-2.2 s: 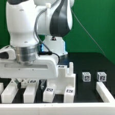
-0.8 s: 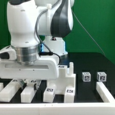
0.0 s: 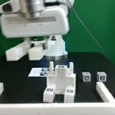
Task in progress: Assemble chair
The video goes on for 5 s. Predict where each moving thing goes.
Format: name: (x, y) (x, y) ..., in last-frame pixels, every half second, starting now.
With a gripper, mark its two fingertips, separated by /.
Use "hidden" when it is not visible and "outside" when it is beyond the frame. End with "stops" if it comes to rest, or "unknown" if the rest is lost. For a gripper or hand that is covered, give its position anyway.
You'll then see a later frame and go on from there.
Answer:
white chair backrest: (29, 49) (54, 51) (54, 52) (59, 55) (59, 59) (59, 62) (58, 65) (57, 69) (57, 70) stops
white chair seat with legs: (60, 83) (60, 83) (60, 83) (60, 83) (59, 83) (59, 83) (57, 84) (56, 84) stops
gripper: (33, 49)/(42, 49) (58, 51)/(67, 51) (61, 52)/(70, 53) (65, 56)/(74, 56) (67, 59)/(75, 59) (65, 63)/(74, 64) (64, 69)/(72, 69) (60, 69)/(76, 70) (58, 69)/(78, 70) (58, 68)/(78, 70) (75, 50)/(95, 50)

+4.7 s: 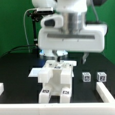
white tagged cube nut: (102, 77) (102, 77) (102, 77) (102, 77) (102, 77) (102, 77) (102, 77) (102, 77) (102, 77) (102, 77) (103, 71)
gripper: (61, 59)/(81, 60) (81, 50)/(101, 49) (87, 51)/(106, 51) (94, 53)/(112, 52) (95, 57)/(112, 57) (96, 63)/(113, 63) (96, 70)/(112, 70) (97, 73)/(113, 73) (97, 77)/(112, 77) (98, 77)/(111, 77) (101, 77)/(108, 77)

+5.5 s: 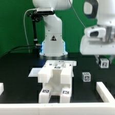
white tagged cube nut: (104, 63) (91, 46) (85, 44) (72, 46) (69, 51) (68, 55) (67, 59) (68, 59) (68, 59) (68, 60) (68, 61)
gripper: (100, 61)/(107, 61) (85, 43)/(92, 42) (81, 46)/(89, 46) (69, 47)/(77, 46) (62, 52)/(70, 51) (62, 58)/(70, 57) (62, 59)/(70, 59) (63, 60)/(71, 60) (63, 60)/(71, 60) (63, 61)/(71, 60) (63, 62)/(71, 62)

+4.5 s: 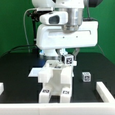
white chair seat with legs: (56, 84) (56, 84) (56, 84) (56, 84) (56, 84) (57, 84) (57, 84) (57, 84) (59, 85) stops
white tagged cube nut: (68, 60) (68, 61) (67, 62) (67, 62) (67, 62) (68, 62) (70, 62) stops
gripper: (63, 61)/(71, 60) (63, 62)/(71, 62) (58, 63)/(76, 61) (58, 63)/(76, 61) (60, 61)/(78, 59) (64, 61)/(75, 60) (65, 61)/(73, 60) (65, 60)/(74, 60) (66, 60)/(74, 61) (67, 60)/(73, 61) (64, 59)/(77, 62)

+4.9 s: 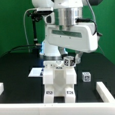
white chair backrest: (59, 71) (59, 71) (59, 71) (59, 71) (60, 71) (61, 71) stops
white chair seat with legs: (59, 85) (59, 85) (59, 85) (59, 85) (61, 85) (62, 85) stops
white tagged cube nut: (70, 62) (70, 62) (70, 62) (71, 62) (71, 62) (71, 62) (71, 62) (72, 62) (72, 62) (72, 62) (71, 62)
gripper: (66, 60)/(74, 62) (63, 61)/(82, 62) (63, 62)/(81, 60) (67, 62)/(78, 62) (67, 62)/(76, 62) (67, 62)/(75, 63) (64, 63)/(83, 62) (64, 64)/(81, 62) (67, 63)/(77, 61) (68, 63)/(77, 62) (68, 62)/(76, 63)

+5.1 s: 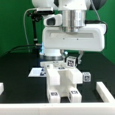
white chair backrest: (62, 72) (63, 72) (63, 72) (64, 72) (65, 72) (64, 72) (64, 73) (63, 73) stops
white chair seat with legs: (63, 86) (64, 86) (64, 86) (65, 86) (66, 86) (65, 87) (63, 87) (63, 88) stops
white tagged cube nut: (71, 62) (73, 62) (73, 63) (74, 63) (75, 63) (75, 64) (75, 65) stops
gripper: (68, 62)/(76, 63) (67, 62)/(79, 64) (65, 64)/(84, 64) (65, 66)/(80, 63) (68, 66)/(77, 64) (70, 66)/(78, 66) (74, 67)/(81, 68) (68, 66)/(87, 67) (68, 66)/(87, 64) (66, 67)/(82, 63) (70, 67)/(80, 65)

